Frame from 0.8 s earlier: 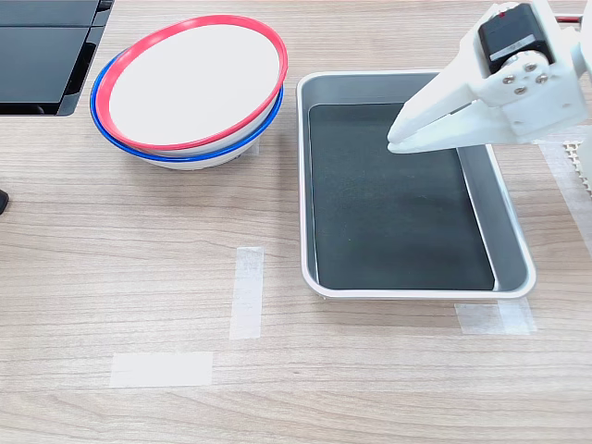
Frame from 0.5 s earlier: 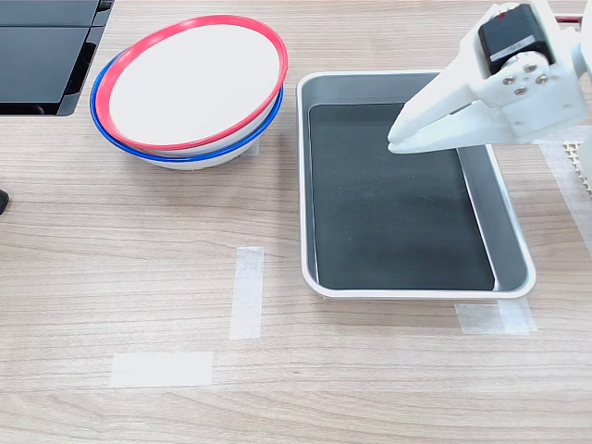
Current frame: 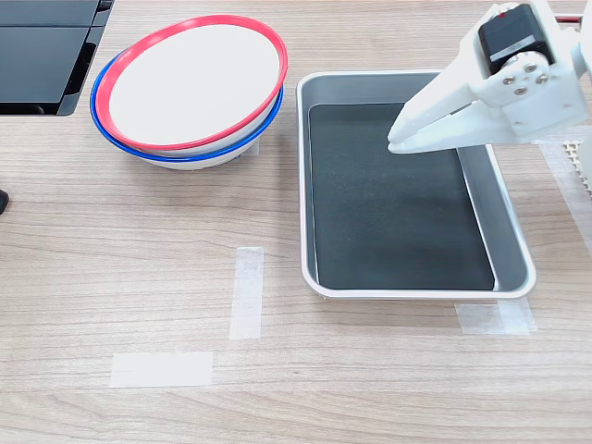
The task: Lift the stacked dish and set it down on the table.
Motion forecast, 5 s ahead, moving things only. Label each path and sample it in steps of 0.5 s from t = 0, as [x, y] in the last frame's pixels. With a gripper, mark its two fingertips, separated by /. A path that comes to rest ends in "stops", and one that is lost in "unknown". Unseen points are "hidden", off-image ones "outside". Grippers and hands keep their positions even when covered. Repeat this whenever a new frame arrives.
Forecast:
red-rimmed white bowl: [191, 86] [191, 86] [191, 86] [191, 86] [190, 85] [180, 81] [162, 59] [140, 84] [131, 194] [137, 277] [141, 278]
white robot gripper: [389, 140]/[389, 148] [389, 140]/[389, 148] [368, 91]/[380, 105] [284, 48]/[319, 69] [250, 38]/[289, 64] [241, 41]/[266, 72] [237, 35]/[246, 66] [231, 56]/[238, 80] [230, 138]/[238, 158] [228, 211]/[237, 222] [257, 187]/[270, 195]

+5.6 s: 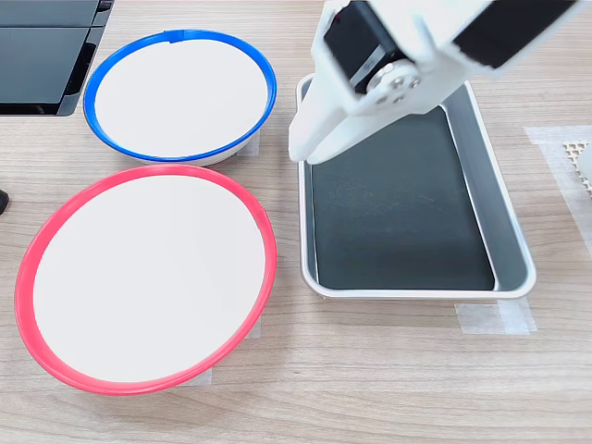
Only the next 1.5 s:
white robot gripper: [293, 158]/[309, 162] [326, 156]/[336, 161] [359, 153]/[364, 160] [391, 151]/[391, 159]

